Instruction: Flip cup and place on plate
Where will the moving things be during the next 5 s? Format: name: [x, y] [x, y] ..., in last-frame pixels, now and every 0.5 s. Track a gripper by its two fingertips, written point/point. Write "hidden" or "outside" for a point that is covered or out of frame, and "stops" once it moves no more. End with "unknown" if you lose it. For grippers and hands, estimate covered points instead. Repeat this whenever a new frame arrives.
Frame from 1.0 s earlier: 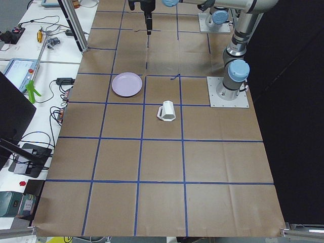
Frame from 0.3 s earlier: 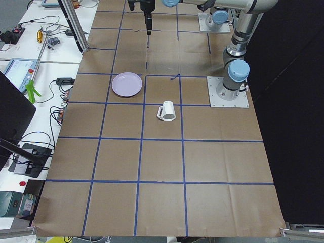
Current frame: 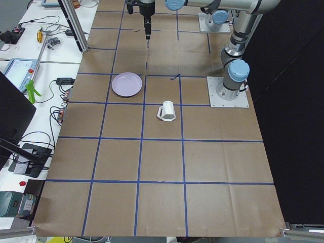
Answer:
white faceted cup: [167, 111] [167, 111] [167, 111] [167, 111] [167, 111] [167, 111] [167, 111] [167, 111] [166, 107] [165, 102] [159, 92]
black robot gripper: [148, 39]/[148, 34] [152, 69]/[152, 64] [159, 91]/[159, 85] [165, 113]/[166, 107] [169, 108]/[170, 102] [169, 109]/[169, 103] [169, 111]/[169, 105] [169, 112]/[168, 108] [167, 109]/[167, 105] [166, 105]/[166, 102] [159, 94]/[159, 92]

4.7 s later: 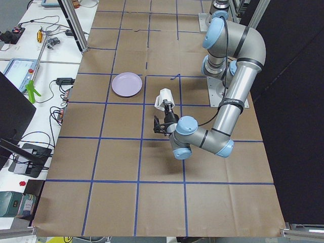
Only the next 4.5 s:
white faceted cup: [165, 100] [153, 86] [141, 71] [130, 61] [123, 61] [121, 66] [122, 75] [123, 78] stops
black robot gripper: [166, 103]/[165, 101] [153, 86]/[153, 83] [140, 68]/[140, 66] [129, 55]/[129, 53] [123, 53]/[123, 52] [122, 58]/[122, 56] [123, 67]/[123, 65] [125, 68]/[125, 66] [127, 64]/[127, 60] [129, 60]/[128, 56]

